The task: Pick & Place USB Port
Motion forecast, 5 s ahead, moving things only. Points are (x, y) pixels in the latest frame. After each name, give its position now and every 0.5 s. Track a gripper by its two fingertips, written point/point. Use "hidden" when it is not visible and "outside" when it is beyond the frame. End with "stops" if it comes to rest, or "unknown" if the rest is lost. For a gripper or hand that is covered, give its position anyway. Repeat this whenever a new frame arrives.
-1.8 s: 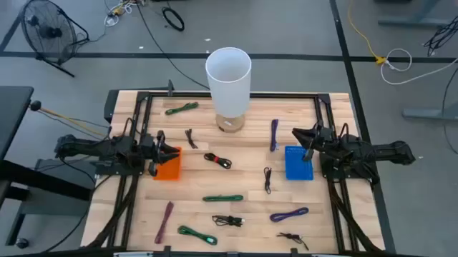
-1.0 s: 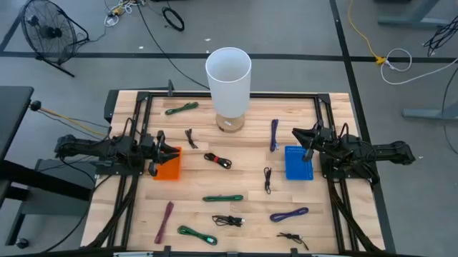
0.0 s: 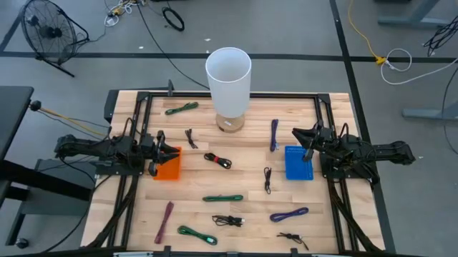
purple cord bundle: (274, 135) (274, 135) (274, 135) (274, 135) (274, 135) (274, 135) (274, 135) (274, 135) (276, 135) (286, 137) (297, 149)
robot's left gripper: (180, 152)/(179, 155) (180, 150)/(179, 153) (180, 147)/(179, 150) (179, 139)/(179, 143) stops
robot's right gripper: (292, 131)/(292, 129) (292, 130)/(293, 127) (303, 118)/(304, 116) (294, 105)/(296, 104) (268, 128)/(270, 126) (269, 133)/(275, 129) (268, 137)/(277, 132) (270, 138)/(278, 133) (275, 136)/(276, 135) (285, 126)/(286, 126) (295, 151)/(295, 150)

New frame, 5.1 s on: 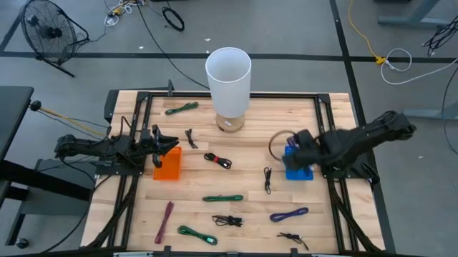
robot's right gripper: (297, 155)/(298, 155) (301, 160)/(302, 159) (303, 158)/(304, 158) (301, 156)/(310, 155) (298, 160)/(306, 159) (303, 159)/(304, 159) (297, 156)/(300, 155) (292, 156)/(301, 153) (261, 169)/(267, 166) (261, 181)/(266, 179) (263, 180)/(269, 176)

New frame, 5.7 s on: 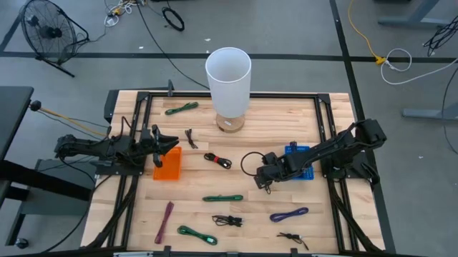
thin black USB cable: (268, 180) (271, 180) (273, 178) (265, 159) (249, 140) (241, 137) stops
robot's left gripper: (179, 139)/(179, 142) (179, 139)/(179, 142) (179, 139)/(179, 142) (178, 138)/(179, 141) (180, 137)/(180, 141) (222, 139)/(221, 143) (236, 140)/(235, 144) (237, 136)/(236, 141) (237, 133)/(236, 137) (236, 128)/(237, 132) (237, 133)/(236, 138)
robot's right gripper: (265, 178)/(272, 175) (267, 178)/(271, 177) (270, 175)/(270, 175) (266, 154)/(266, 154) (246, 140)/(246, 140) (238, 138)/(238, 138) stops

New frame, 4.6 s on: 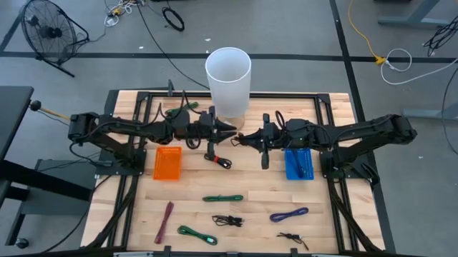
thin black USB cable: (238, 139) (238, 138) (238, 138) (236, 138) (237, 140) (224, 139) (200, 145) (173, 157) (166, 162) stops
robot's left gripper: (236, 129)/(237, 133) (237, 134)/(236, 138) (237, 138)/(236, 143) (237, 140)/(236, 144) (236, 143)/(236, 143) (230, 138)/(230, 138) (195, 147)/(195, 147) (170, 161)/(170, 161) (164, 162)/(164, 162) (163, 164)/(165, 166) (168, 149)/(170, 151)
robot's right gripper: (240, 141)/(240, 141) (240, 140)/(240, 140) (238, 139)/(238, 139) (235, 139)/(235, 139) (236, 140)/(236, 138) (241, 139)/(242, 133) (248, 135)/(250, 129) stops

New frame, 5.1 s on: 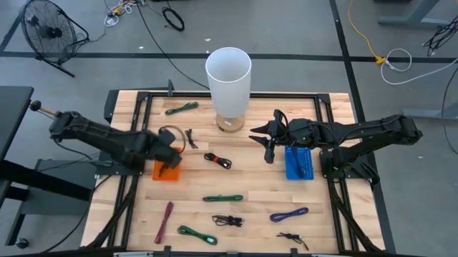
small black USB cable: (190, 138) (190, 138) (190, 138) (190, 138) (191, 136) (191, 134) (191, 135) (185, 144) (180, 153) (175, 162) (176, 168)
robot's left gripper: (170, 147)/(172, 149) (184, 136)/(184, 140) (193, 141)/(191, 144) (192, 139)/(190, 142) (195, 139)/(193, 142) (193, 140)/(193, 140) (187, 134)/(187, 134) (176, 148)/(176, 148) (172, 162)/(173, 163) stops

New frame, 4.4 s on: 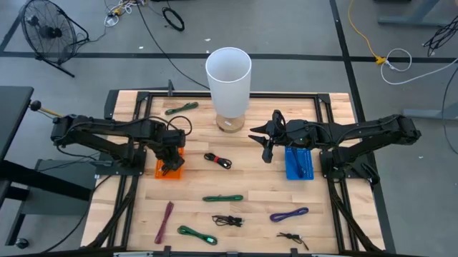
small black USB cable: (175, 161) (176, 167) (176, 173) stops
black cable with red tie: (218, 161) (218, 161) (218, 161) (218, 161) (218, 161) (218, 161) (218, 161) (220, 161) (211, 156) (195, 155) (178, 155)
robot's left gripper: (171, 161)/(173, 162) (169, 162)/(171, 165) (178, 157)/(180, 160) (203, 160)/(202, 164) (209, 156)/(208, 160) (214, 155)/(213, 159) (218, 156)/(216, 163) (219, 162)/(218, 164) (215, 158)/(215, 160) (179, 151)/(180, 153) (167, 154)/(169, 156)

